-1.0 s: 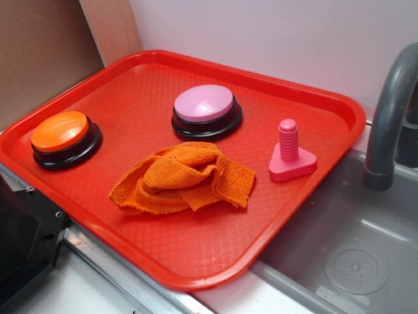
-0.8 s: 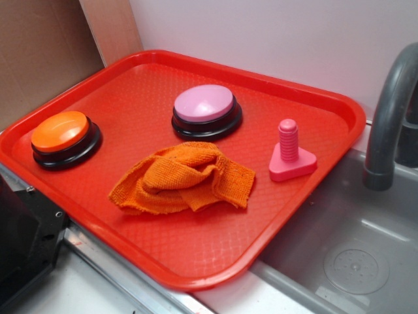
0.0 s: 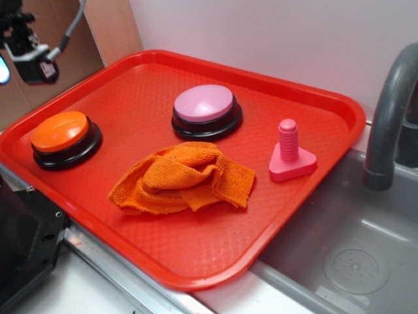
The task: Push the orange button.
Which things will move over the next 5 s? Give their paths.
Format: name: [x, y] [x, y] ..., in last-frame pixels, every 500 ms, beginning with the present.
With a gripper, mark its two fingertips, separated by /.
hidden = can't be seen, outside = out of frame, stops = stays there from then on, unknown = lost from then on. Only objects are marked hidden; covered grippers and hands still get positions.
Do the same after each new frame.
robot's right gripper: [6, 79]/[47, 79] [31, 119]/[66, 121] [27, 125]/[62, 131] [25, 125]/[59, 132] [23, 125]/[56, 131] [24, 122]/[57, 129] [32, 121]/[65, 128] [62, 118]/[95, 125] [61, 118]/[94, 123] [54, 97]/[91, 100] [31, 85]/[68, 87]

